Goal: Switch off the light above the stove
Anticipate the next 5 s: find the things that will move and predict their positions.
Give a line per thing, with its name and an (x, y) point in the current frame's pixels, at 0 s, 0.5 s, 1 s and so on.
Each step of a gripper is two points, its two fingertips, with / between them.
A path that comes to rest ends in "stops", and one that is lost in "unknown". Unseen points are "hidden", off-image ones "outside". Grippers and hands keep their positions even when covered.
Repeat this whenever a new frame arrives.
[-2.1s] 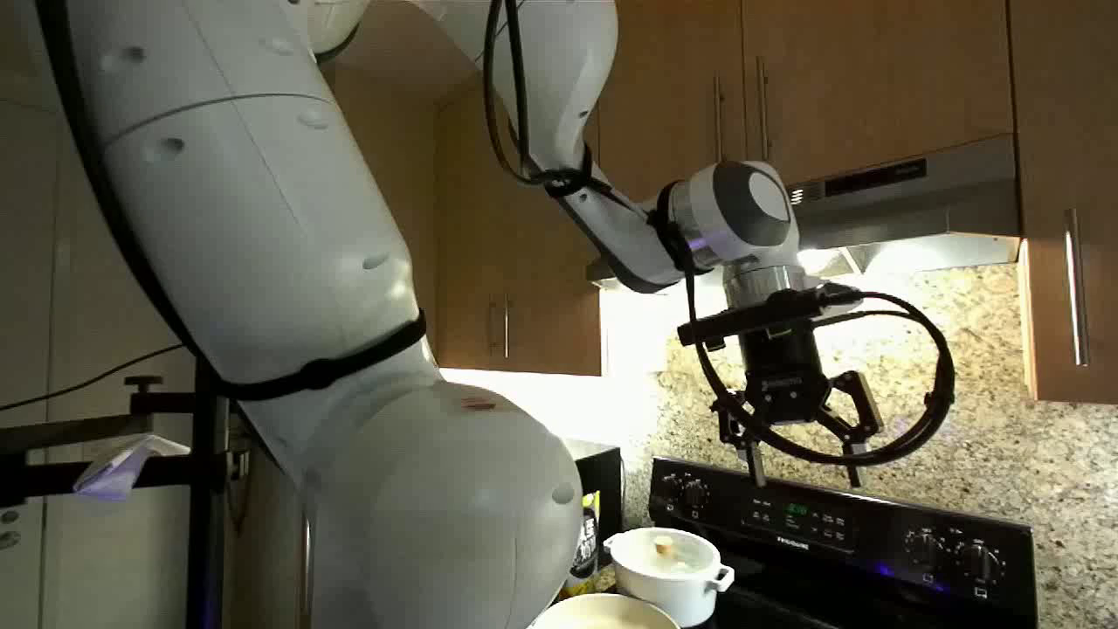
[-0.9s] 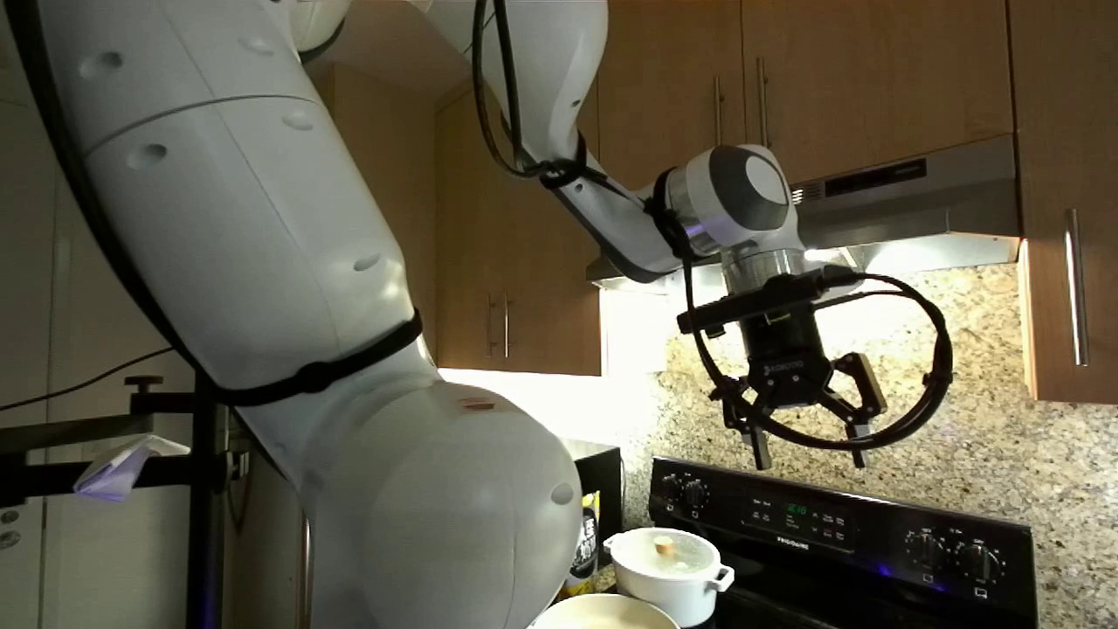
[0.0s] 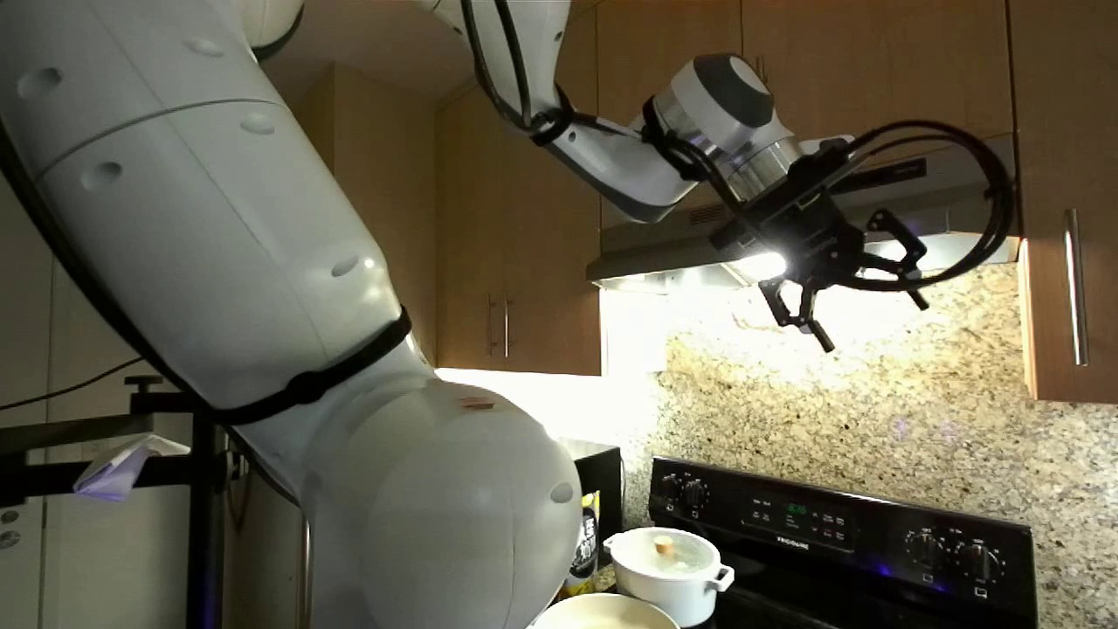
gripper: (923, 309)/(837, 348) (925, 240)/(847, 289) (925, 238)/(847, 288) (932, 188)/(856, 228) (918, 143)/(846, 170) (917, 145)/(846, 171) (921, 144)/(850, 170) (918, 141)/(847, 165) (916, 142)/(846, 165) (926, 145)/(855, 167) (929, 153)/(860, 172)

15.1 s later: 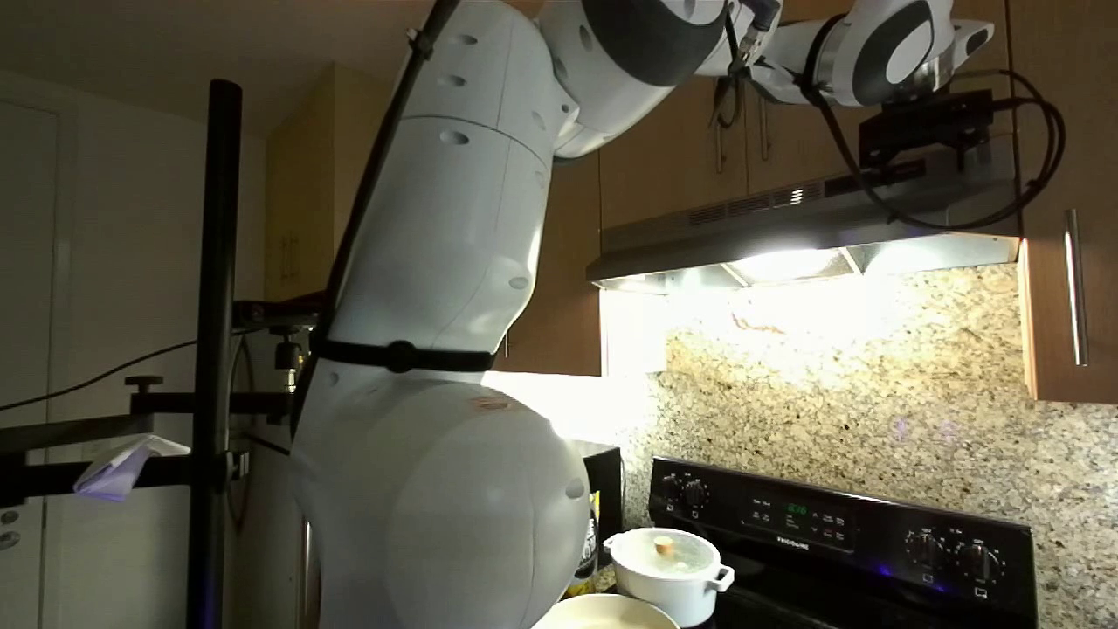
gripper: (959, 167)/(890, 180) (961, 165)/(892, 178) (958, 165)/(889, 178) (951, 167)/(883, 179) (939, 170)/(872, 181) (938, 170)/(872, 181) (944, 174)/(878, 185) (946, 172)/(880, 184) (947, 173)/(880, 184) (949, 172)/(882, 183) (1023, 109)/(945, 130)

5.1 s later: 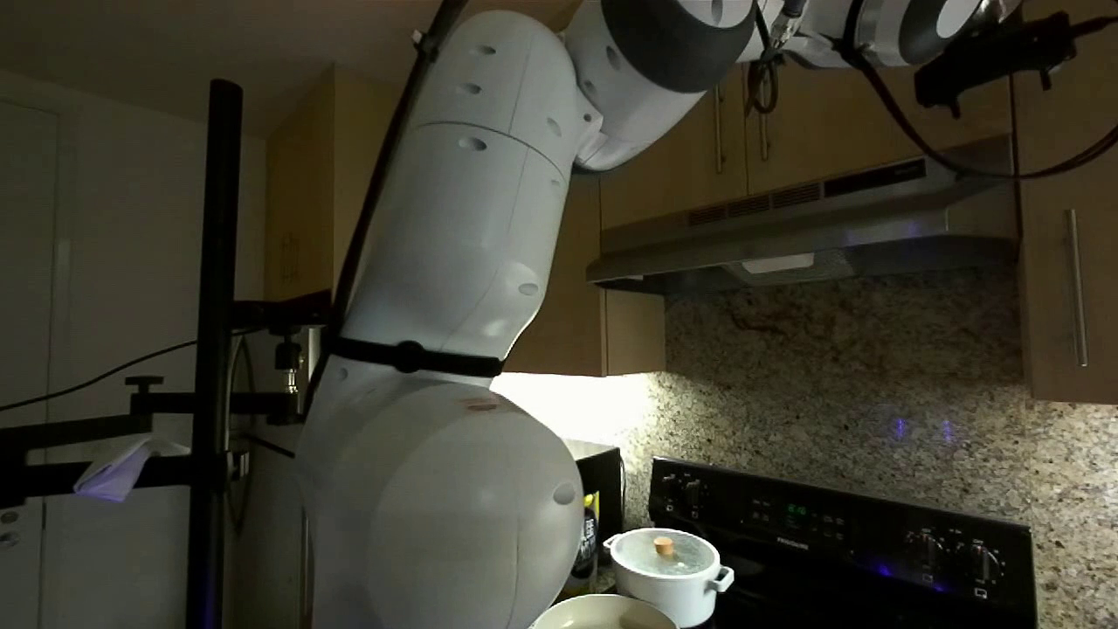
gripper: (1045, 86)/(962, 111) (1040, 65)/(959, 94) (1023, 70)/(940, 95) (1013, 116)/(922, 129) (1003, 128)/(915, 138) (955, 151)/(881, 153) (946, 157)/(877, 157) (937, 138)/(864, 142) (909, 215)/(835, 208) (897, 279)/(823, 263) (893, 283)/(820, 267)

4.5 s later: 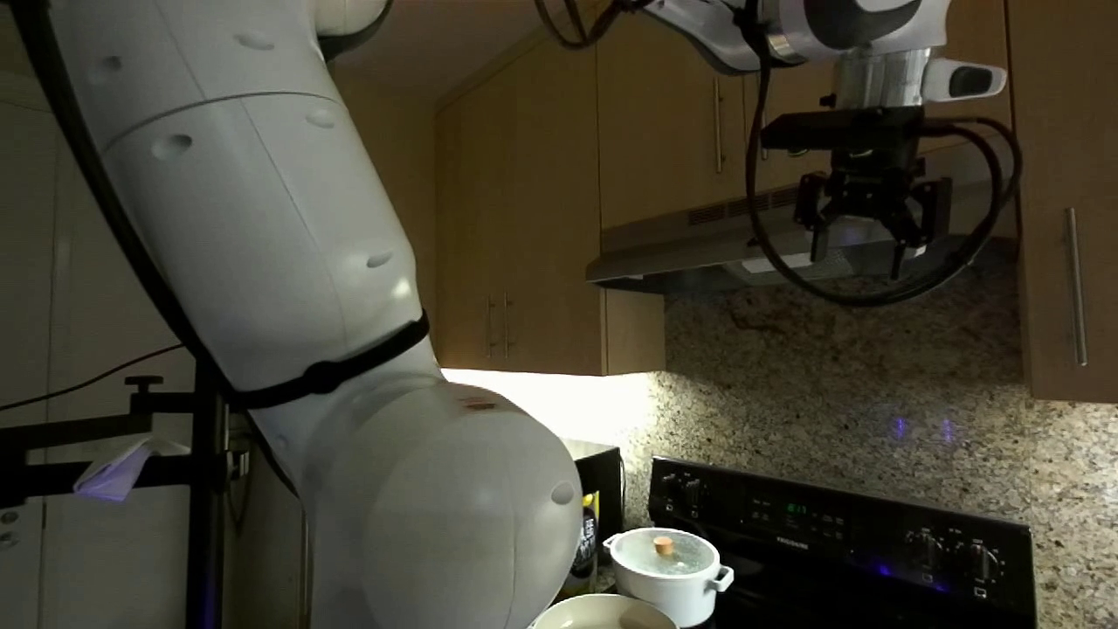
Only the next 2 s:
gripper: (896, 280)/(822, 263) (893, 281)/(820, 264) (854, 356)/(786, 333) (824, 422)/(751, 400) (828, 411)/(751, 395)

